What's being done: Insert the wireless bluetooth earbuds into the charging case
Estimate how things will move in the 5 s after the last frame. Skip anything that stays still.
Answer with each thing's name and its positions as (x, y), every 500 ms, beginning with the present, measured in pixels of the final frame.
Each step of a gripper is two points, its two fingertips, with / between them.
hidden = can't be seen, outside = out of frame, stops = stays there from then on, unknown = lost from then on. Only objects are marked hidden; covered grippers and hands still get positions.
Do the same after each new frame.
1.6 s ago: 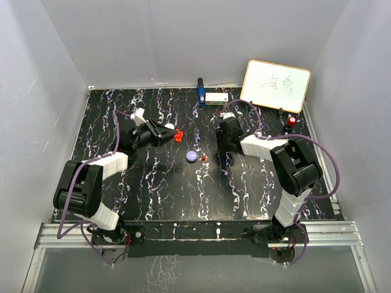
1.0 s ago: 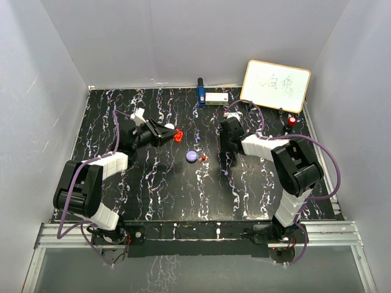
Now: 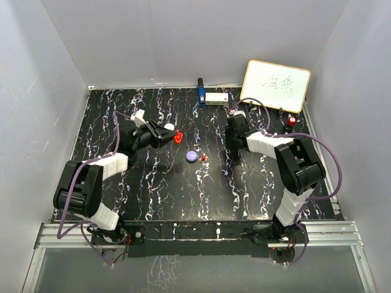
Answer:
red charging case: (178, 138) (178, 138) (178, 139) (178, 139) (179, 132) (179, 131) (179, 130) hidden hidden hidden hidden
robot's left gripper: (176, 135)/(177, 133) (176, 135)/(177, 133) (176, 136)/(177, 134) (176, 136)/(177, 134) (177, 130)/(178, 127) (178, 128)/(179, 126) stops
robot's right gripper: (229, 146)/(237, 145) (227, 144)/(233, 143) (228, 143)/(232, 143) (228, 143)/(231, 143) (209, 130)/(212, 128) (203, 122)/(206, 119) (195, 119)/(198, 116) (187, 123)/(189, 120) (186, 125)/(188, 122) (186, 128)/(188, 124) (186, 128)/(187, 125)

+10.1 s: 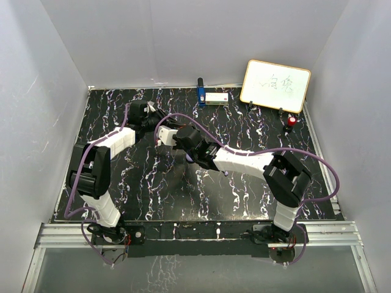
red earbud: hidden hidden hidden hidden hidden (187, 128) (188, 121) stops
robot's left gripper: (182, 128)/(183, 125) (183, 127)/(184, 124) (183, 127)/(184, 124) (183, 124)/(184, 121) (182, 123)/(183, 120) (183, 127)/(183, 124) (183, 119)/(183, 117) stops
robot's right gripper: (186, 133)/(187, 130) (186, 132)/(187, 128) (186, 134)/(187, 129) (185, 136)/(187, 128) (191, 124)/(199, 111) (191, 113)/(206, 104) (193, 117)/(209, 111) (191, 118)/(207, 113) (189, 121)/(205, 115) (191, 120)/(208, 114) (193, 119)/(210, 113)

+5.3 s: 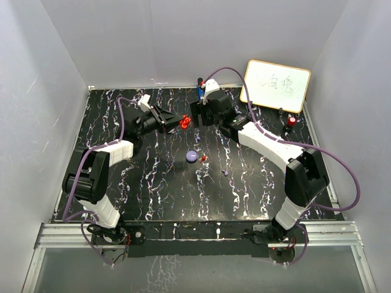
red charging case: (185, 123) (185, 123) (185, 123) (186, 123) (176, 123) (168, 125) (166, 126) stops
red earbud: (188, 120) (188, 121) (187, 121) (187, 121) (177, 121) (170, 122) (168, 124) (167, 126) stops
robot's left gripper: (183, 120)/(184, 117) (184, 120)/(184, 118) (185, 120)/(185, 118) (185, 119)/(185, 117) (169, 124)/(169, 121) (166, 121)/(166, 119) (164, 123)/(165, 120) (163, 125)/(163, 123) stops
robot's right gripper: (192, 118)/(209, 112) (191, 119)/(207, 113) (189, 119)/(205, 113) (189, 119)/(206, 112) (200, 128)/(217, 123) (206, 159)/(222, 153) (205, 160)/(218, 155) (194, 160)/(208, 158) (198, 160)/(212, 159) (199, 160)/(213, 159) (203, 159)/(216, 158)

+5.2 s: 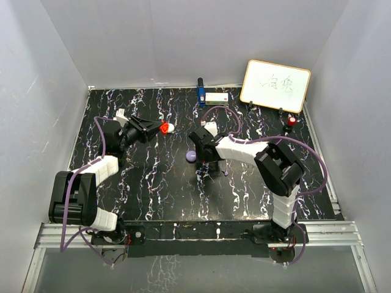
red charging case: (164, 128) (164, 128) (164, 128) (164, 129) (164, 129) (164, 129) (164, 130) (163, 130) (164, 130) (174, 126) (181, 128)
red earbud: (166, 126) (166, 126) (166, 126) (166, 127) (166, 128) (166, 128) (165, 128) (165, 128) (165, 128) (175, 125) (183, 126)
robot's left gripper: (162, 125)/(162, 123) (162, 125)/(162, 123) (162, 125)/(162, 123) (162, 127)/(162, 124) (162, 127)/(162, 124) (162, 127)/(162, 124) (161, 128)/(161, 125) (161, 128)/(161, 125) (161, 128)/(161, 125) (171, 124)/(171, 121) (180, 126)/(180, 123)
robot's right gripper: (203, 159)/(217, 158) (202, 160)/(213, 158) (202, 159)/(209, 158) (202, 159)/(209, 158) (201, 159)/(207, 158) (202, 158)/(207, 158) (202, 158)/(207, 158) (202, 158)/(206, 158) (203, 155)/(207, 154) (200, 115)/(203, 114) (194, 111)/(198, 110)

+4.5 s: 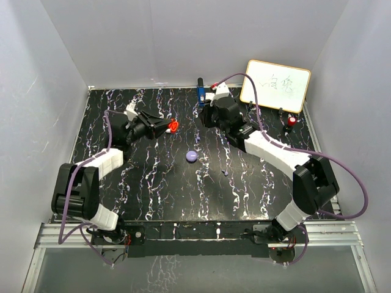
red charging case: (173, 126) (181, 128) (185, 126) (186, 122) stops
red earbud: (175, 125) (183, 126) (186, 124) (188, 121) stops
robot's left gripper: (171, 124)/(172, 121) (180, 126)/(180, 123) (183, 123)/(183, 120) (185, 119)/(184, 116) (186, 117)/(186, 114) stops
robot's right gripper: (200, 115)/(203, 114) (194, 111)/(198, 110) (191, 109)/(194, 108) (191, 111)/(194, 109) stops

